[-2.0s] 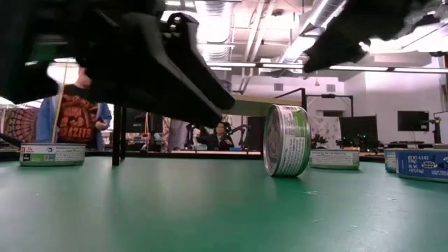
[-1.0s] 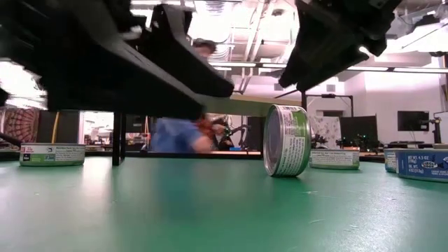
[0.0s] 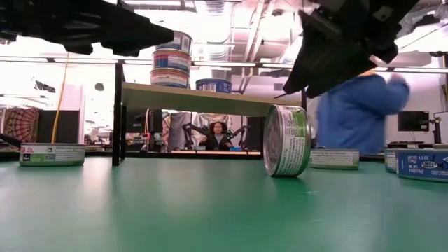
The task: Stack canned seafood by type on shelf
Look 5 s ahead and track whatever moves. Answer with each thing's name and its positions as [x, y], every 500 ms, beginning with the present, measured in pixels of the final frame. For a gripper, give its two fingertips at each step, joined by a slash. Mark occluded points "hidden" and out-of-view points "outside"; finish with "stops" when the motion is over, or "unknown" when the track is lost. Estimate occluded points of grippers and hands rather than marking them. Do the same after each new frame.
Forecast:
green and white tuna can: [287, 141] [287, 141] [286, 141] [286, 141] [286, 141] [286, 141] [273, 141] [280, 141] [286, 141] stops
robot's left gripper: [171, 30]/[152, 21] [170, 34]/[152, 24] [168, 43]/[149, 34] [167, 47]/[148, 39] [167, 47]/[148, 38] [167, 47]/[148, 38] [167, 47]/[147, 38] [175, 67]/[157, 58] [175, 63]/[154, 51] [175, 62]/[155, 50] [175, 65]/[154, 55]
robot's right gripper: [288, 91]/[307, 95] [258, 94]/[284, 100] [257, 113]/[284, 115] [274, 96]/[302, 103] [277, 98]/[306, 107] [271, 128]/[301, 134] [256, 122]/[286, 129] [314, 137]/[331, 126] [329, 107]/[326, 98] [286, 105]/[283, 105] [276, 103]/[276, 110]

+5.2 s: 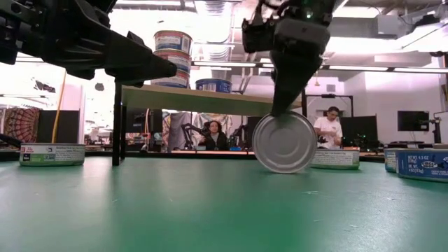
green and white tuna can: [285, 141] [288, 141] [286, 116] [271, 76] [258, 68] [254, 77] [251, 85] [249, 93] stops
green and white tuna can: [334, 159] [334, 159] [334, 159] [334, 159] [334, 159] [334, 159] [334, 159] [334, 159] [334, 159] [334, 159] [315, 160]
robot's left gripper: [175, 65]/[154, 54] [176, 66]/[157, 55] [170, 28]/[146, 6] outside outside outside outside outside [152, 16]/outside [159, 30]/[134, 7] [158, 32]/[133, 8]
robot's right gripper: [276, 119]/[276, 122] [290, 137]/[288, 137] [295, 129]/[292, 130] [272, 61]/[273, 68] [255, 60]/[259, 68] [247, 79]/[253, 88] [255, 69]/[266, 85] [292, 56]/[298, 70] [339, 125]/[339, 123] [344, 132]/[352, 120] [327, 162]/[332, 152]

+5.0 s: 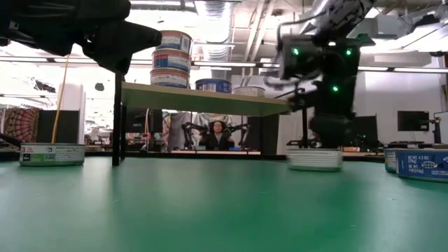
green and white tuna can: [315, 160] [294, 161] [284, 162] [283, 163] [274, 166] [272, 170] [272, 170] [268, 170] [263, 171] [271, 154] [274, 74]
robot's left gripper: [158, 32]/[133, 8] [155, 53]/[130, 32] [162, 62]/[143, 44] [160, 67]/[142, 49] [167, 76]/[146, 57] [204, 137]/[193, 137] [208, 156]/[204, 156] [214, 151]/[209, 148] [224, 174]/[221, 178] [237, 151]/[234, 157] [245, 76]/[247, 68]
robot's right gripper: [327, 162]/[332, 152] [284, 99]/[283, 105] [306, 147]/[307, 139] [324, 157]/[323, 146] [303, 135]/[291, 132] [356, 137]/[333, 143] [340, 143]/[323, 151] [344, 187]/[322, 182] [322, 180]/[304, 177] [313, 162]/[294, 161] [305, 69]/[292, 85]

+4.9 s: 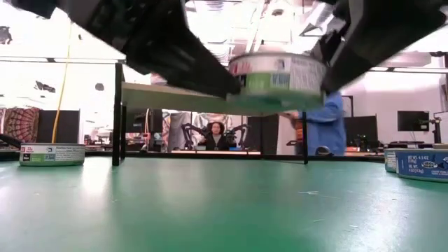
green and white tuna can: [276, 83] [266, 36] [265, 46] [267, 48] [265, 66] [257, 73] [254, 83] [252, 85] hidden hidden hidden
robot's left gripper: [244, 88]/[245, 80] [244, 53]/[250, 45] [247, 53]/[258, 48] [252, 37]/[266, 31] [251, 64]/[265, 63] [242, 73]/[256, 73] [236, 75]/[251, 75] [237, 71]/[253, 72] [253, 57]/[269, 56] [264, 41]/[276, 38] [243, 72]/[253, 72]
robot's right gripper: [309, 90]/[294, 103] [284, 29]/[279, 46] [274, 44]/[274, 52] [275, 59]/[277, 61] [273, 77]/[275, 76] [267, 75]/[269, 74] [266, 86]/[268, 84] [268, 84]/[270, 83] [274, 67]/[277, 65] [263, 89]/[267, 84] [252, 83]/[257, 78]

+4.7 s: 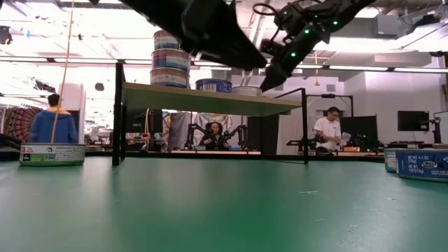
green and white tuna can: [246, 93] [246, 92] [245, 92] [246, 88] [247, 87] [247, 87] [247, 87] [247, 86] [247, 85] [250, 77] [252, 68]
robot's left gripper: [255, 62]/[266, 60] [240, 76]/[249, 76] [220, 55]/[228, 53] [221, 57]/[230, 64] [244, 55]/[249, 75] [254, 69]/[253, 89] [252, 77]/[250, 96] [252, 78]/[250, 96] [255, 76]/[253, 95] [256, 76]/[255, 87] [261, 61]/[260, 72]
robot's right gripper: [257, 91]/[261, 86] [254, 87]/[258, 82] [256, 102]/[257, 96] [254, 96]/[255, 92] [256, 86]/[258, 85] [258, 83]/[260, 82] [257, 81]/[260, 82] [254, 92]/[257, 91] stops

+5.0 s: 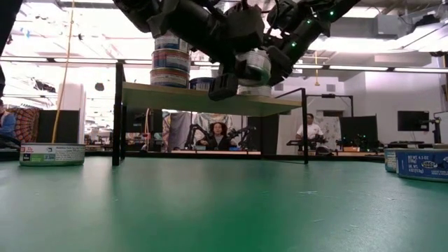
green and white tuna can: [252, 68] [257, 61] [262, 53] [258, 63] [255, 66] [255, 69] [255, 71] [255, 73] [255, 75] stops
robot's left gripper: [261, 61]/[260, 72] [264, 55]/[263, 65] [270, 44]/[271, 53] [266, 56]/[267, 64] [264, 55]/[266, 65] [265, 56]/[266, 67] [265, 57]/[266, 68] [263, 61]/[264, 72] [265, 58]/[266, 72] [266, 50]/[268, 66] [273, 49]/[271, 66]
robot's right gripper: [255, 91]/[259, 93] [266, 12]/[271, 19] [282, 3]/[284, 13] [285, 36]/[287, 46] [270, 44]/[271, 53] [261, 56]/[265, 61] [261, 63]/[266, 66] [261, 70]/[267, 73] [262, 72]/[268, 74] [263, 63]/[269, 66] [303, 37]/[304, 48]

